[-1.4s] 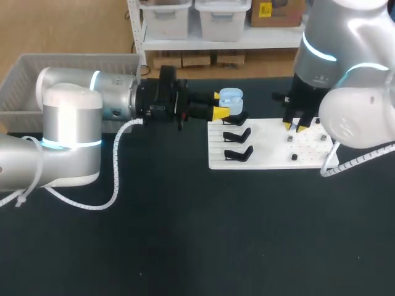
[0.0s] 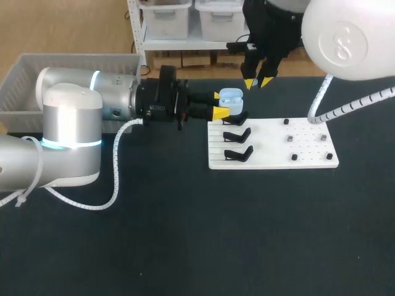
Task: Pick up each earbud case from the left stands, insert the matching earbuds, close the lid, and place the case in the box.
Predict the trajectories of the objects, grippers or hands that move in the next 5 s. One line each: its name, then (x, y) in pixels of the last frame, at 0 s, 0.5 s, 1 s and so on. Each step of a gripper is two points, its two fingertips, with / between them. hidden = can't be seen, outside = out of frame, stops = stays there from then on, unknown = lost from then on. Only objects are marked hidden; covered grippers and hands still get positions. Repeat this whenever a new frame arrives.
light blue earbud: (255, 83) (249, 91) (236, 97) (232, 97) (229, 97) (230, 98) (228, 99) (227, 100) (226, 101) (226, 101) hidden
robot's right gripper: (251, 86)/(259, 85) (245, 93)/(253, 92) (232, 99)/(240, 97) (226, 99)/(233, 97) (225, 99)/(232, 97) (225, 100)/(233, 98) (224, 101)/(232, 99) (214, 98)/(239, 90) (227, 70)/(267, 67) (232, 87)/(272, 85) (233, 79)/(273, 77)

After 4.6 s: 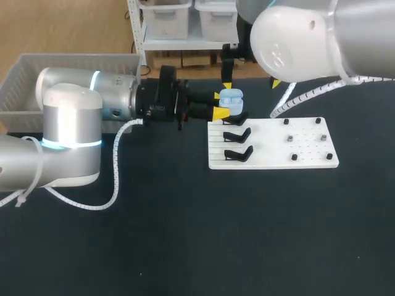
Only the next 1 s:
light blue earbud case: (231, 102) (231, 104) (181, 83)
robot's left gripper: (229, 103)/(229, 110) (229, 102)/(229, 110) (191, 76)/(193, 83)
robot's right gripper: (232, 89)/(271, 86) (234, 70)/(275, 68) (247, 67)/(289, 64)

